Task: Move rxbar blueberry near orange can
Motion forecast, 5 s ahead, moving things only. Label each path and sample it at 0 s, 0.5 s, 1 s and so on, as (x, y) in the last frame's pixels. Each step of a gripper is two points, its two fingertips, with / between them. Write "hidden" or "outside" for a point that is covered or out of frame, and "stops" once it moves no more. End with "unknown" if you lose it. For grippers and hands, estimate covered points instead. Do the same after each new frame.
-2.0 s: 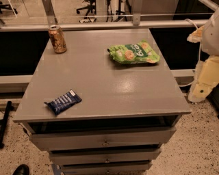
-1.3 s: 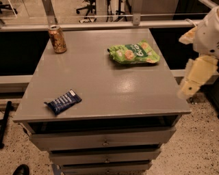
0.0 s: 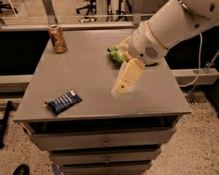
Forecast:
blue rxbar blueberry bar: (63, 102) (63, 102) (63, 102) (63, 102) (63, 102) (63, 102) (60, 106) (53, 113) (51, 115) (50, 114) (52, 111)
robot gripper: (115, 94)/(120, 46) (99, 113)/(99, 64) (85, 128)/(86, 79) (76, 133)/(78, 86) (72, 131)/(75, 86) (67, 129)/(72, 87) (63, 120)/(67, 91) (60, 111)/(61, 102) (59, 110)/(59, 106) (58, 108)/(58, 104) (57, 103)/(57, 99)

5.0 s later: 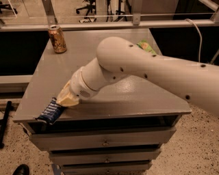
blue rxbar blueberry bar: (52, 111) (54, 109) (54, 109) (54, 109) (54, 109) (54, 109) (54, 109) (50, 115) (50, 113) (51, 104) (53, 95)
robot gripper: (57, 103)/(57, 99) (59, 90)/(58, 87) (62, 82)/(61, 80) (65, 94)/(65, 85) (66, 115)/(69, 82) (64, 132)/(68, 82) (57, 143)/(60, 90) (51, 133)/(54, 98) (49, 124)/(52, 99) (50, 112)/(53, 96) (52, 98)/(53, 90)

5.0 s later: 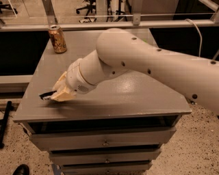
blue rxbar blueberry bar: (53, 95) (54, 86) (55, 82) (55, 86) (57, 81) (60, 71) (63, 63) (65, 52) (63, 44) (64, 45) (67, 47)
robot gripper: (52, 98)/(53, 90) (52, 86)/(53, 80) (52, 78)/(53, 73) (53, 82)/(53, 76) (55, 77)/(55, 71) (58, 64)/(57, 59) (61, 53)/(61, 49) (63, 44)/(63, 39) (62, 36)/(62, 31) (63, 37)/(63, 33) (66, 42)/(66, 37)

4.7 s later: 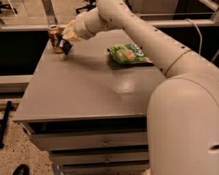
blue rxbar blueberry bar: (64, 45) (68, 48) (71, 50) (74, 52) stops
robot gripper: (63, 38)/(63, 33) (67, 44)/(67, 39) (71, 50)/(71, 45) (74, 54)/(74, 50) (75, 56)/(76, 51) (73, 62)/(76, 41) (72, 65)/(76, 35) (72, 67)/(77, 33) (72, 67)/(75, 37) (74, 62)/(76, 41) (69, 65)/(78, 28)

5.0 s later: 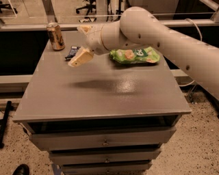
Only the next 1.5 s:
robot gripper: (69, 65)/(78, 28) (69, 69)/(85, 20) (74, 69)/(91, 16) (78, 69)/(95, 16)

